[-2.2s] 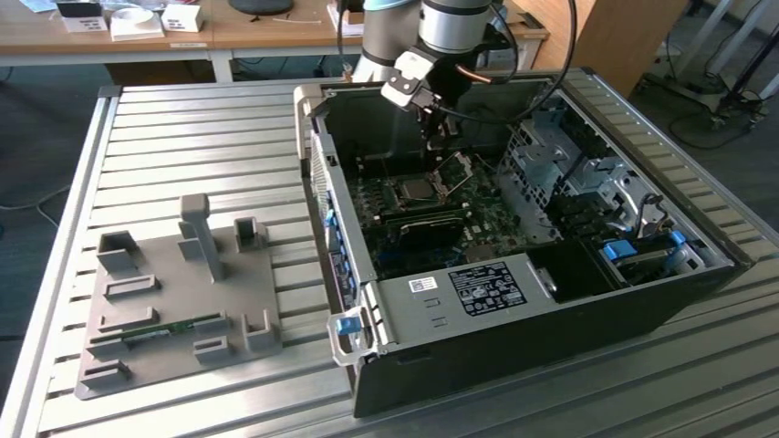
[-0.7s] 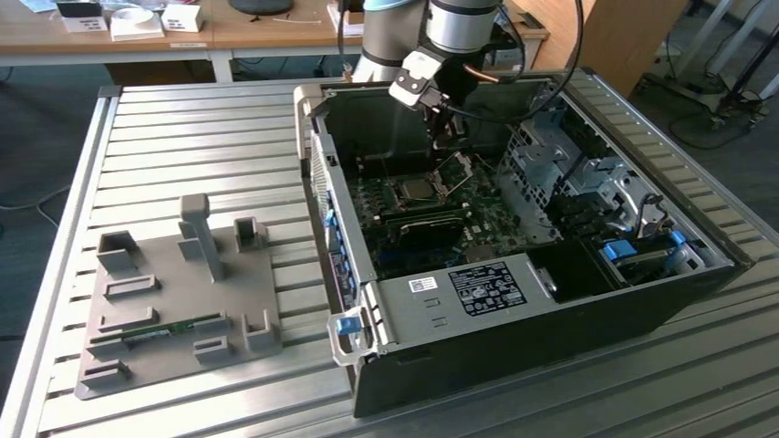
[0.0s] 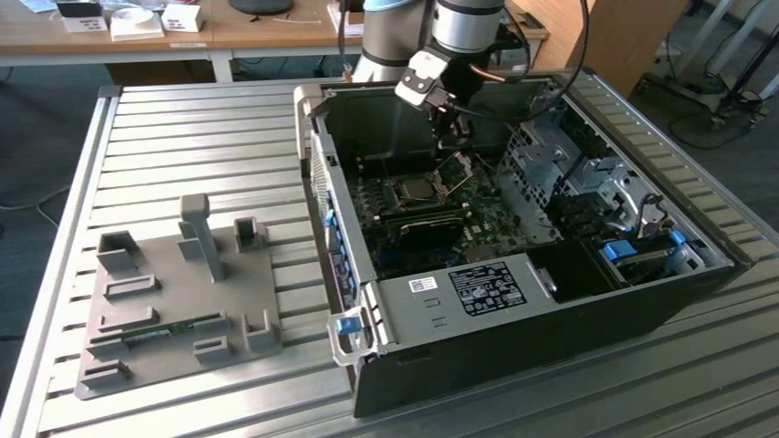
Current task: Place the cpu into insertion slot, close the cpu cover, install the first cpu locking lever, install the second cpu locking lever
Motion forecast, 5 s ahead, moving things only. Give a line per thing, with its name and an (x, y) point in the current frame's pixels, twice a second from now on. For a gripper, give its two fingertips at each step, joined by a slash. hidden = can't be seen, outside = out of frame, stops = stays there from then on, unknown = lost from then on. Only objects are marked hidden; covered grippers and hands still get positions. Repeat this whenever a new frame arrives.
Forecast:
gripper: (442, 158)/(442, 157) (447, 157)/(447, 157) (452, 156)/(452, 156) (458, 155)/(458, 155) (465, 154)/(464, 154) (471, 153)/(471, 153) (477, 152)/(477, 152) (483, 152)/(482, 151) stops

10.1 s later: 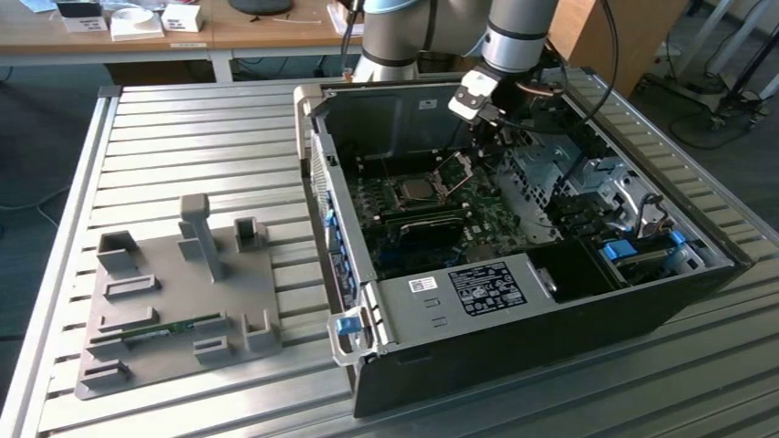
metal CPU socket cover: (453, 174) (452, 173) (449, 173) (444, 172) (431, 179) (417, 190) stops
gripper: (481, 162)/(481, 162) (477, 163)/(477, 163) (471, 164)/(471, 164) (461, 165)/(461, 165) (451, 167)/(451, 167) (448, 167)/(448, 167) (446, 168)/(446, 168) (442, 169)/(442, 169) (442, 169)/(442, 169) (438, 170)/(437, 169) (432, 170)/(432, 170)

